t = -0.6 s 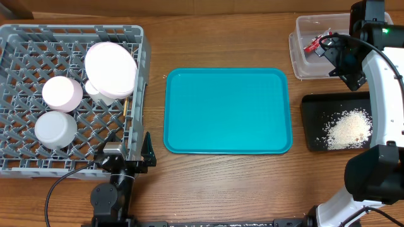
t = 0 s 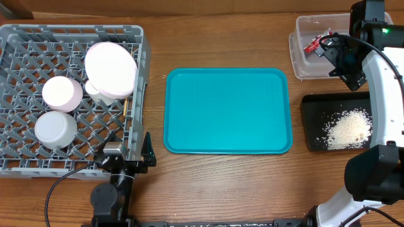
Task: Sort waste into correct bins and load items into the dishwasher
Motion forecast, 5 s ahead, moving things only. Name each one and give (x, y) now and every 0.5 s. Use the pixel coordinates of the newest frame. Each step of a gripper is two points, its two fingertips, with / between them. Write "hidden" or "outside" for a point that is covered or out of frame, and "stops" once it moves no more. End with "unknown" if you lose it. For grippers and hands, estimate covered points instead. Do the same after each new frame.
robot's right gripper: (322, 57)/(347, 80) (325, 54)/(350, 78) (343, 20)/(371, 47) (320, 50)/(348, 70) (313, 83)/(339, 97) (304, 113)/(327, 122) (301, 120)/(327, 124) (301, 123)/(332, 124) (294, 128)/(330, 126) stops

